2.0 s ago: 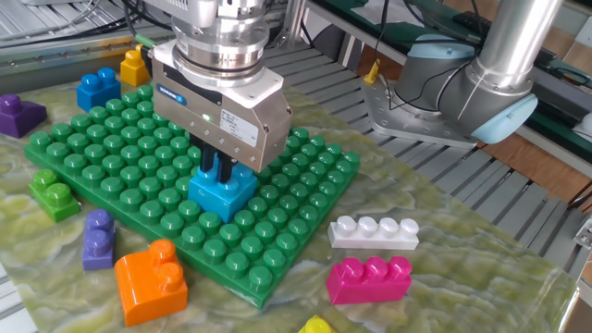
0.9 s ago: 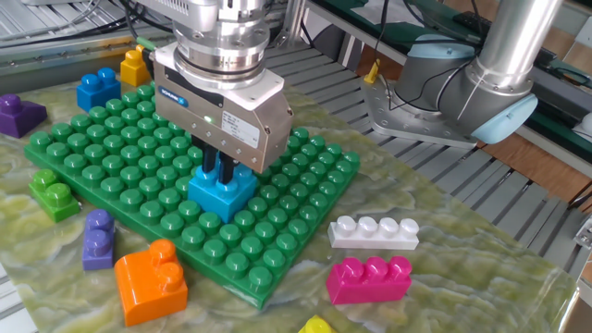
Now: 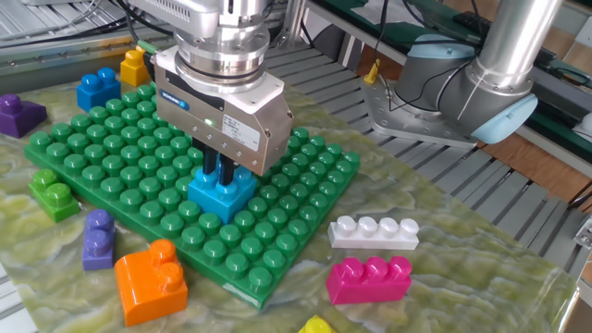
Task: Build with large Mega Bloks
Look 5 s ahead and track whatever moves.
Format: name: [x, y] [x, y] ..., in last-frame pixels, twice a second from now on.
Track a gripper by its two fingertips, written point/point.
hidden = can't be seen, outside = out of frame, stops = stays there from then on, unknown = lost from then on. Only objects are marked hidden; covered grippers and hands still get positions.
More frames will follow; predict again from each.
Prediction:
gripper: [208, 174]/[226, 185] [209, 171]/[230, 184] [212, 159]/[244, 177] [216, 156]/[246, 173] [218, 156]/[245, 172] [219, 158]/[243, 172] [220, 160]/[240, 173] [221, 162]/[239, 173] stops

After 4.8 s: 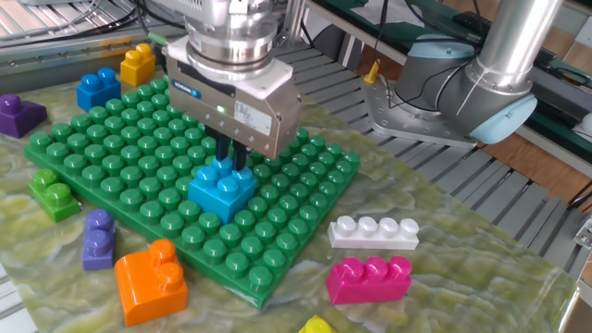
gripper: [221, 161]/[238, 171] [213, 165]/[230, 175] [205, 169]/[223, 180] [199, 172]/[217, 183] [203, 174]/[221, 185] [204, 175]/[222, 186] [204, 175]/[222, 186] [204, 170]/[223, 182] [204, 180]/[224, 193] [190, 207]/[210, 223] [174, 238]/[193, 257]

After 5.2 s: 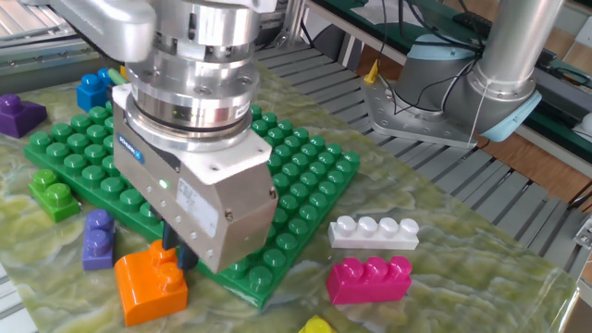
gripper: [167, 250]/[186, 270] [161, 248]/[178, 272] [145, 240]/[169, 279] [128, 232]/[158, 288] [122, 231]/[147, 288] [126, 235]/[152, 290] [131, 242]/[159, 295] [130, 249]/[157, 302] [131, 255]/[158, 309] [135, 259]/[161, 314] [139, 261]/[164, 316]

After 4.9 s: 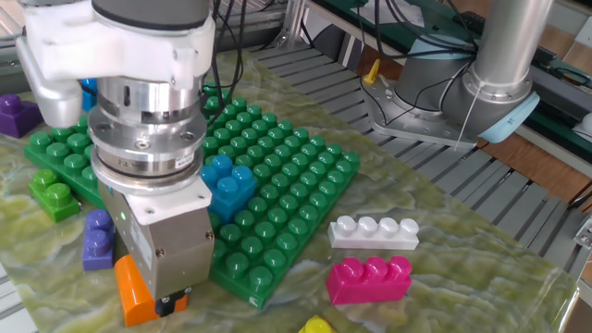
orange curved block: [152, 283] [152, 283] [153, 284] [155, 285] [156, 287] [154, 277] [160, 259] [174, 232] [189, 183] [200, 164] [208, 160]
gripper: [138, 261]/[164, 315] [142, 261]/[166, 315] [145, 261]/[167, 314] [147, 263]/[169, 317] [149, 265]/[170, 319] [144, 256]/[169, 309] [146, 236]/[179, 288] [155, 206]/[198, 256] [168, 164]/[216, 203] [176, 149]/[228, 181] [184, 146]/[236, 176]

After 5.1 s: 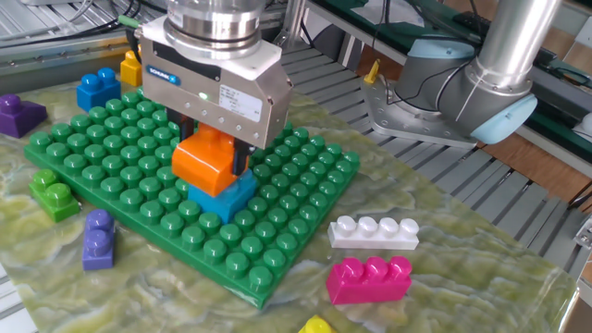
orange curved block: [209, 159] [205, 159] [201, 158] [204, 157] [217, 155] [216, 162] [219, 161] [225, 156] [223, 157] [221, 160] [220, 161]
gripper: [186, 145]/[238, 175] [183, 145]/[233, 176] [180, 144]/[229, 177] [183, 143]/[232, 177] [196, 142]/[246, 174] [195, 148]/[244, 180] [199, 147]/[247, 179] [204, 143]/[252, 175] [203, 144]/[251, 176] [200, 147]/[249, 179] [200, 149]/[249, 180]

